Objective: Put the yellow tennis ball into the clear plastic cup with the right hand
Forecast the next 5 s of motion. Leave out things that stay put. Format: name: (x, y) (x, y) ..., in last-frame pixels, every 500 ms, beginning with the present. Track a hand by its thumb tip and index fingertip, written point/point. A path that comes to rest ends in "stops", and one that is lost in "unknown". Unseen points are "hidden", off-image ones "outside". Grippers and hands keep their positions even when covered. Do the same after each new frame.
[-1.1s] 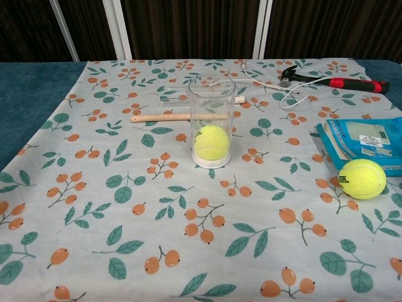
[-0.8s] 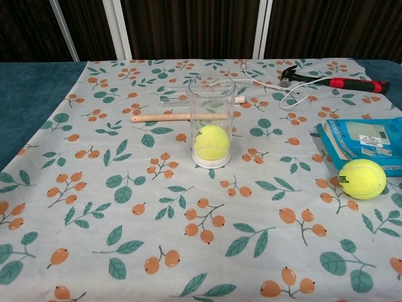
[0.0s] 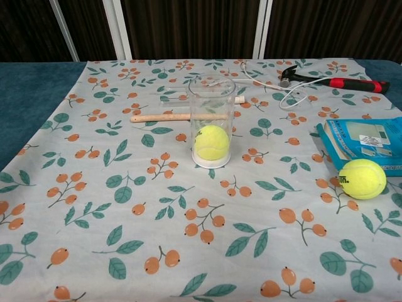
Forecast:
yellow tennis ball: (362, 179) (362, 179) (362, 179) (362, 179) (363, 179) (362, 164) (348, 99) (295, 50) (240, 49) (218, 86) (211, 116)
blue cardboard box: (366, 147) (366, 147) (366, 147) (366, 147) (366, 148) (370, 152) stops
black robot hand: outside outside (398, 202)/(366, 121) (380, 206)/(355, 140) (365, 202)/(347, 157) (357, 181)/(347, 147) (341, 117)/(333, 82) (288, 65)/(288, 31) (233, 63)/(233, 30) (217, 80)/(205, 39) (218, 81)/(198, 26)

